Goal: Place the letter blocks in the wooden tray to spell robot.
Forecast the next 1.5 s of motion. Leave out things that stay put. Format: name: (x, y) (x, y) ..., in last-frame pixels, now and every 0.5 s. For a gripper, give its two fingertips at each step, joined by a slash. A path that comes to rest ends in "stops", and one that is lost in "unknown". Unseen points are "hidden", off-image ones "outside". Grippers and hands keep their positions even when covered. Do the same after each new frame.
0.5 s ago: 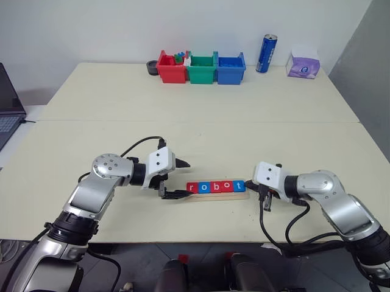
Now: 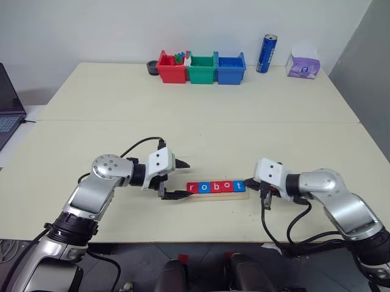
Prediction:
left gripper: (190, 167)/(194, 193) (190, 168)/(193, 194) (189, 166)/(193, 192) (135, 131)/(163, 143)
right gripper: (244, 181)/(243, 184) (250, 192)/(249, 194) (249, 195)/(249, 197) (280, 145)/(277, 145)

